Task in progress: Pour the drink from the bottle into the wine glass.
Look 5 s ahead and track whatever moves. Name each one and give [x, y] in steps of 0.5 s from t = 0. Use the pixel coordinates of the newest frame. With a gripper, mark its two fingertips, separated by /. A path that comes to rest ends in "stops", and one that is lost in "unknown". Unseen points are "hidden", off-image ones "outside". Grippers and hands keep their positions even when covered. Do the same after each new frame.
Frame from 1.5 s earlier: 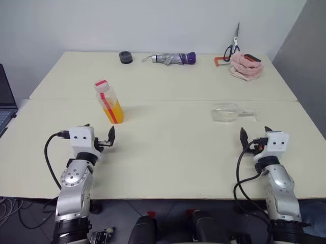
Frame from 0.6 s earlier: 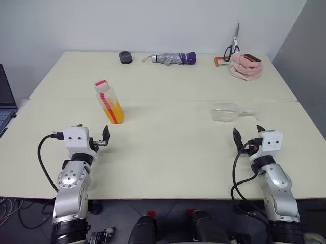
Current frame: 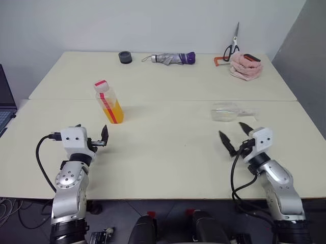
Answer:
clear bottle of orange drink: [110, 105] [111, 104] [111, 104] [112, 104] [113, 103] [114, 103] [115, 103] [130, 105] [165, 112] [196, 127] [196, 127]
white bottle cap with red stripe: [102, 86] [102, 86] [103, 85] [104, 84] [105, 84] [107, 83] [108, 84] [126, 85] [166, 95] [199, 110] [199, 111]
left gripper: [80, 124]/[106, 124] [86, 114]/[111, 114] [91, 104]/[117, 105] [96, 96]/[122, 97] [99, 92]/[125, 93] [104, 91]/[120, 92] [105, 91]/[120, 92] [122, 91]/[137, 95] [162, 99]/[173, 106] [196, 113]/[202, 126] [196, 113]/[203, 127]
right gripper: [219, 131]/[239, 122] [210, 132]/[227, 120] [201, 134]/[215, 119] [193, 135]/[205, 118] [193, 135]/[204, 118] [192, 135]/[204, 117] [192, 136]/[204, 117] [192, 136]/[204, 117] [197, 132]/[212, 114] [197, 124]/[215, 105] [187, 117]/[205, 100]

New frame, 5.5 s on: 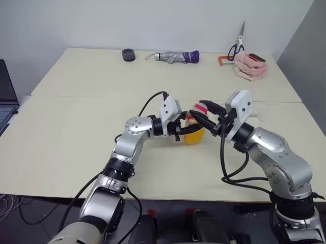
right gripper: [190, 110]/[200, 101] [190, 120]/[194, 106] [196, 124]/[208, 102] [188, 112]/[208, 97] [182, 108]/[204, 95] [186, 110]/[200, 97] [190, 114]/[202, 98] [197, 116]/[212, 95] [188, 103]/[213, 89] [185, 101]/[208, 88] [187, 102]/[200, 95]

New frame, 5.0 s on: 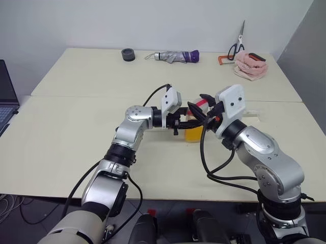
right gripper: [187, 102]/[200, 95] [184, 111]/[191, 99] [182, 117]/[192, 95] [184, 112]/[201, 89] [187, 108]/[208, 89] [190, 110]/[210, 91] [193, 111]/[214, 93] [195, 113]/[215, 95] [199, 113]/[220, 94] [203, 114]/[223, 95] [205, 117]/[224, 98]

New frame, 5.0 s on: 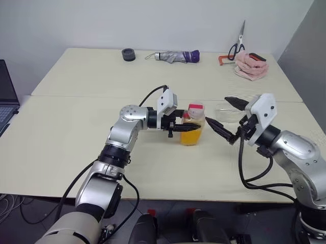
clear bottle of orange drink: [193, 126] [193, 126] [193, 126] [193, 126] [193, 126] [193, 125] [193, 125] [192, 124] [185, 120] [165, 103] [115, 95]
white bottle cap with red stripe: [196, 110] [196, 110] [196, 110] [196, 110] [196, 109] [196, 107] [213, 97] [233, 135] [245, 154] [245, 154] hidden
left gripper: [196, 112]/[201, 126] [196, 112]/[201, 126] [196, 112]/[201, 126] [196, 112]/[201, 126] [196, 112]/[201, 126] [196, 111]/[201, 125] [197, 112]/[202, 126] [194, 111]/[200, 124] [185, 107]/[193, 119] [160, 91]/[173, 100] [107, 85]/[121, 87]
right gripper: [205, 117]/[224, 98] [200, 119]/[218, 99] [196, 121]/[212, 100] [186, 115]/[201, 97] [187, 112]/[198, 101] [188, 108]/[199, 99] [204, 99]/[217, 89] [226, 134]/[244, 127] [239, 151]/[259, 144] [229, 148]/[248, 136] [174, 128]/[188, 111]

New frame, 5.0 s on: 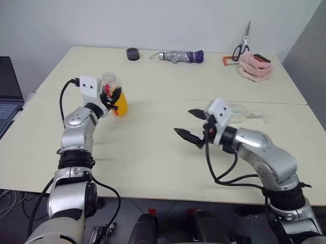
clear bottle of orange drink: [115, 95] [111, 97] [109, 97] [108, 97] [111, 97] [107, 97] [106, 98] [106, 98] [105, 98] [106, 97] [103, 99]
clear wine glass: [241, 114] [239, 113] [238, 113] [237, 113] [239, 113] [235, 112] [235, 112] [235, 112] [214, 107] [180, 98] [180, 105]
left gripper: [107, 85]/[121, 87] [101, 86]/[116, 88] [97, 90]/[121, 95] [95, 104]/[119, 109] [109, 114]/[130, 121] [156, 116]/[166, 136] [162, 119]/[171, 140] [169, 122]/[175, 144] [160, 119]/[169, 139] [144, 114]/[156, 131] [140, 111]/[153, 128]
right gripper: [174, 128]/[188, 111] [161, 130]/[175, 113] [162, 130]/[175, 114] [171, 135]/[184, 117] [189, 132]/[206, 114] [243, 127]/[259, 107] [244, 121]/[254, 107] [245, 115]/[249, 107] [219, 112]/[222, 107] [177, 110]/[182, 108] [175, 116]/[180, 115]

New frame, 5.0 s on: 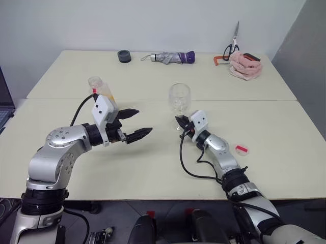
clear bottle of orange drink: [103, 99] [102, 99] [103, 98] [104, 98] [106, 98] [107, 97] [107, 97] [107, 97] [108, 97] [113, 94] [131, 85]
clear wine glass: [180, 105] [162, 107] [163, 107] [164, 107] stops
left gripper: [140, 111]/[153, 128] [134, 109]/[148, 126] [130, 108]/[145, 126] [126, 109]/[141, 126] [116, 127]/[134, 137] [95, 113]/[117, 118] [93, 105]/[114, 109] [95, 98]/[116, 103] [99, 94]/[115, 98] [106, 90]/[120, 93] [125, 81]/[138, 86]
right gripper: [175, 116]/[180, 115] [159, 120]/[163, 117] [163, 125]/[173, 119] [169, 130]/[182, 120] [183, 144]/[196, 129] [184, 146]/[196, 127] [183, 147]/[196, 127] [182, 146]/[195, 126] [181, 145]/[194, 125] [183, 139]/[197, 120] [191, 120]/[209, 102]

